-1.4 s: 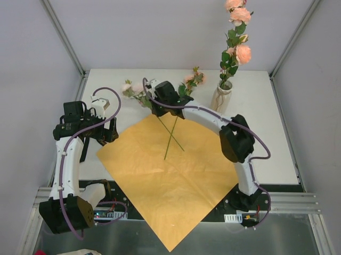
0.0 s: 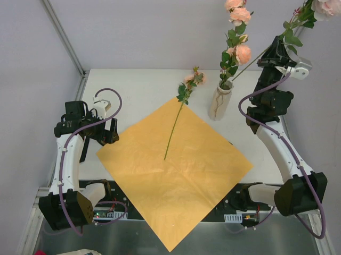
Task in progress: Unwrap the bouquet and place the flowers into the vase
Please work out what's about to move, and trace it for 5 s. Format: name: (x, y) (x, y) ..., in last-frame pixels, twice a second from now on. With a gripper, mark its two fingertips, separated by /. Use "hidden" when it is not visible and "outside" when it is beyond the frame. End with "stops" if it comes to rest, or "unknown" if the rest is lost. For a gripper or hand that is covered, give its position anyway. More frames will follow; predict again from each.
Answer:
pale pink flower stem: (294, 31) (273, 34) (256, 41) (245, 53) (235, 64) stops
peach flower stem: (184, 102) (184, 102) (184, 102) (184, 102) (184, 102) (184, 102) (184, 102) (184, 102) (185, 102) (185, 98) (180, 86)
robot's right gripper: (280, 36)/(280, 37) (259, 45)/(259, 46) (233, 53)/(245, 55) (228, 66)/(247, 68) (182, 87)/(200, 80) (166, 105)/(183, 100) (174, 104)/(189, 103) (175, 107)/(186, 107) (178, 111)/(185, 112) (183, 111)/(183, 111) (184, 114)/(185, 114)

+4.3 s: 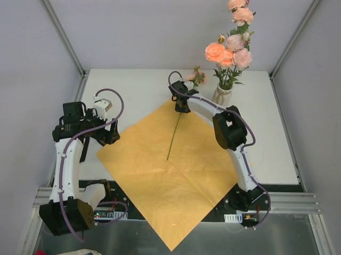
peach flower stem: (186, 101) (182, 90) (177, 78) (191, 64) (219, 49) (246, 33) (252, 29) (252, 37) (251, 50) (250, 64) (250, 65)
robot's right gripper: (182, 111)/(184, 111) (184, 113)/(184, 113) (177, 100)/(177, 100) (184, 55)/(185, 55) (250, 15)/(250, 15) (252, 24)/(253, 24) (250, 33)/(250, 33) (239, 55)/(239, 55) (228, 66)/(244, 65) (221, 91)/(241, 92) (218, 121)/(237, 122)

